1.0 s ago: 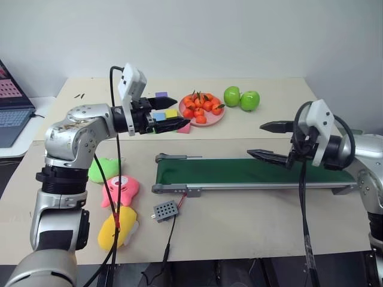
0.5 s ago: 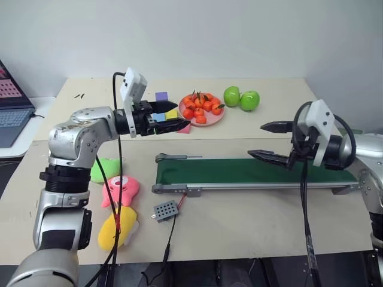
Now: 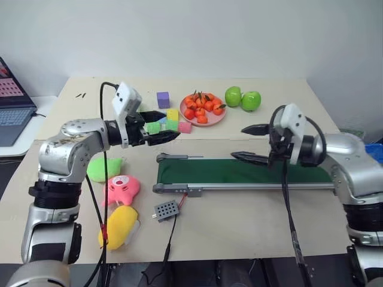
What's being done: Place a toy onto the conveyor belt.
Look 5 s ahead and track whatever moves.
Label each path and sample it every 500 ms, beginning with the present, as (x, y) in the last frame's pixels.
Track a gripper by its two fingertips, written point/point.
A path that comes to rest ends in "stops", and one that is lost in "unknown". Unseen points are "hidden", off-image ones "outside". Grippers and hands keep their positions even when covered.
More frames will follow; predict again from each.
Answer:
yellow plush bee toy: (119, 227) (116, 230) (116, 230) (118, 228) (121, 226) (116, 229) (116, 229) (119, 227) (126, 226) (134, 226) (142, 174)
left gripper: (166, 115)/(181, 133) (109, 132)/(130, 146) (60, 207)/(72, 207) (79, 226)/(81, 229) (98, 236)/(96, 244) (83, 244)/(84, 257) (81, 241)/(85, 254) (92, 231)/(95, 243) (112, 228)/(109, 239) (126, 235)/(121, 243) (135, 188)/(130, 195)
right gripper: (241, 131)/(230, 154) (226, 131)/(218, 154) (216, 133)/(210, 155) (215, 138)/(213, 163) (217, 142)/(219, 169) (219, 144)/(221, 172) (218, 144)/(219, 172) (224, 145)/(224, 172) (226, 145)/(225, 172) stops

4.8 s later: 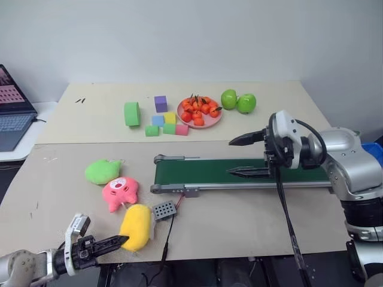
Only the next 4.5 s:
yellow plush bee toy: (136, 227) (150, 95) (163, 123) (175, 151) (191, 161) (212, 161) (238, 160) (273, 160) (308, 159) (328, 159)
left gripper: (129, 237)/(123, 245) (144, 114)/(141, 120) (155, 132)/(151, 138) (165, 150)/(161, 155) (172, 150)/(170, 161) (170, 137)/(176, 159) (171, 130)/(180, 157) (185, 122)/(194, 147) (190, 105)/(203, 127) (186, 98)/(200, 118)
right gripper: (229, 144)/(226, 171) (227, 142)/(226, 169) (234, 139)/(231, 166) (240, 136)/(236, 163) (244, 134)/(239, 160) (246, 133)/(240, 158) (256, 129)/(249, 155) (266, 125)/(255, 150) (271, 123)/(258, 147) (275, 121)/(260, 144)

